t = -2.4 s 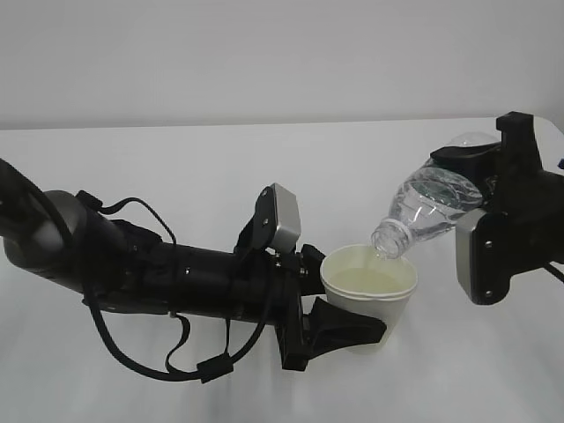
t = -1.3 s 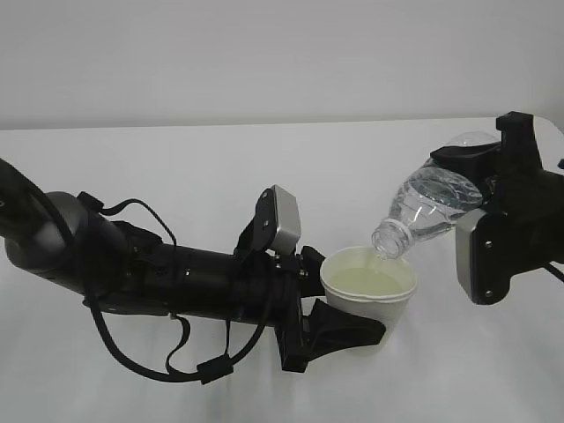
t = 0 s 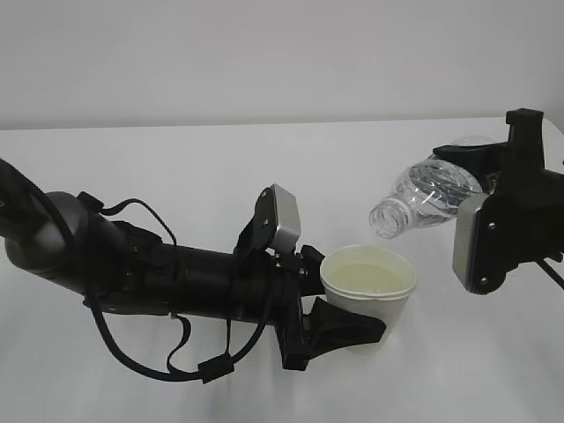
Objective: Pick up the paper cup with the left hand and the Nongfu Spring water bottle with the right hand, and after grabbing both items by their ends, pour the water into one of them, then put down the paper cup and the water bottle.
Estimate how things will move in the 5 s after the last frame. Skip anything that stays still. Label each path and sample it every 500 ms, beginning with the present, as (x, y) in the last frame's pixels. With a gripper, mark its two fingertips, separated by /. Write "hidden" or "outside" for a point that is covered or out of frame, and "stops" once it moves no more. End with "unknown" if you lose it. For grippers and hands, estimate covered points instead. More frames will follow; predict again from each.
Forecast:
white paper cup: (368, 296) (367, 287) (366, 282) (366, 280) stops
clear water bottle with green label: (443, 185) (452, 166) (471, 138) (471, 157) (475, 157) (479, 153) (459, 175) (448, 187) (447, 185) (443, 188) (440, 192)
robot's left gripper: (361, 285)/(375, 319) (359, 276)/(375, 308) (358, 269)/(374, 302) (358, 266)/(373, 300) stops
robot's right gripper: (438, 186)/(440, 153) (446, 176)/(460, 143) (445, 156)/(470, 128) (436, 184)/(463, 167) (459, 173)/(489, 165) (445, 177)/(473, 171) (429, 197)/(455, 192) (420, 206)/(445, 201) (418, 203)/(443, 199) (415, 209)/(440, 204) (410, 216)/(435, 210)

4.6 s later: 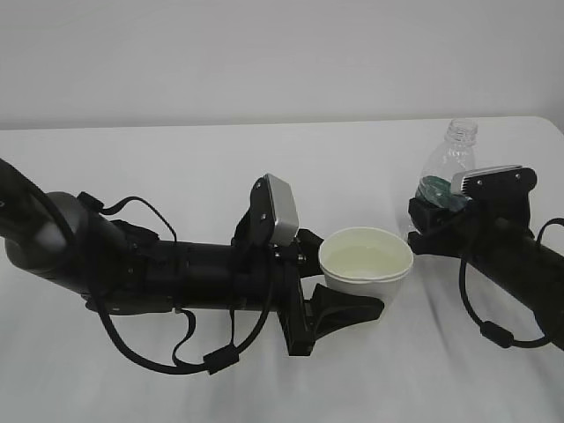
white paper cup: (366, 277) (366, 277) (366, 277) (364, 270) (356, 251) (319, 217) (247, 198) (182, 209) (158, 205) (149, 193) (153, 196)
clear water bottle with green label: (442, 189) (439, 192) (436, 196) (434, 201) stops
robot's left gripper: (357, 263)/(373, 298) (357, 263)/(373, 297) (357, 263)/(373, 297) (356, 260)/(373, 294) (349, 241)/(369, 271) (309, 208)/(331, 229) (241, 193)/(263, 207) (174, 208)/(199, 218) (144, 207)/(173, 215) (140, 187)/(169, 194) (146, 190)/(174, 196)
robot's right gripper: (415, 209)/(439, 204) (409, 216)/(437, 210) (397, 218)/(439, 207) (403, 236)/(446, 223) (441, 249)/(491, 232) (472, 248)/(527, 229) (475, 248)/(530, 229) stops

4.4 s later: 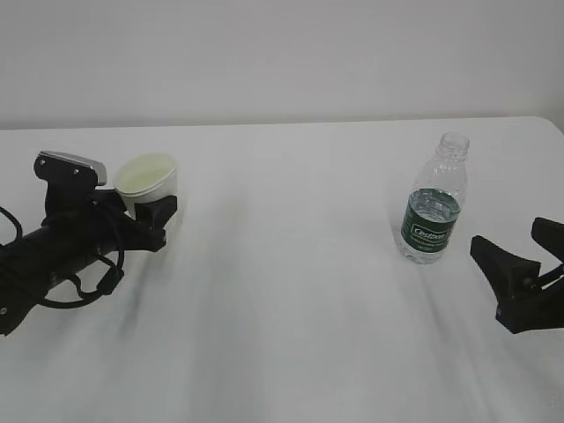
white paper cup: (148, 192) (152, 195) (156, 199) (159, 202) stops
robot's left gripper: (139, 195)/(168, 201) (145, 184)/(174, 191) (147, 202)/(175, 209) (148, 203)/(176, 209) (146, 202)/(178, 209) (143, 199)/(181, 208) (134, 210)/(173, 218) (120, 224)/(160, 233) (94, 199)/(135, 202) (18, 85)/(63, 81) (3, 82)/(44, 73)
robot's right gripper: (478, 247)/(531, 229) (478, 248)/(531, 230) (478, 248)/(531, 230) (478, 247)/(531, 230) (478, 247)/(531, 230) (478, 247)/(531, 231) (478, 247)/(531, 231) (472, 250)/(523, 232) (467, 242)/(518, 226) (473, 237)/(524, 223) (498, 178)/(555, 167)

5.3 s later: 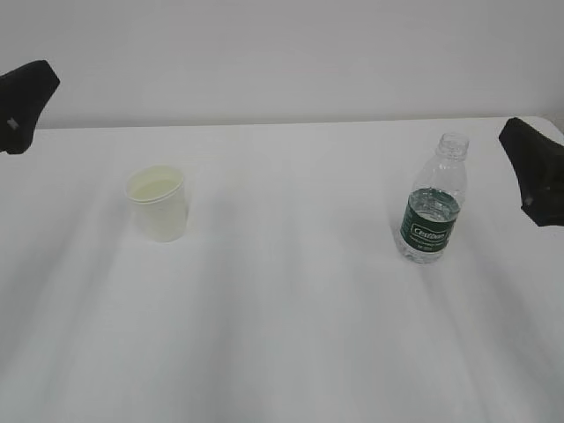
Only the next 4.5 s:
robot's left gripper: outside/(40, 69) outside/(17, 47) outside outside outside stops
robot's right gripper: (509, 131)/outside (510, 95)/outside (530, 20)/outside outside outside outside outside stops

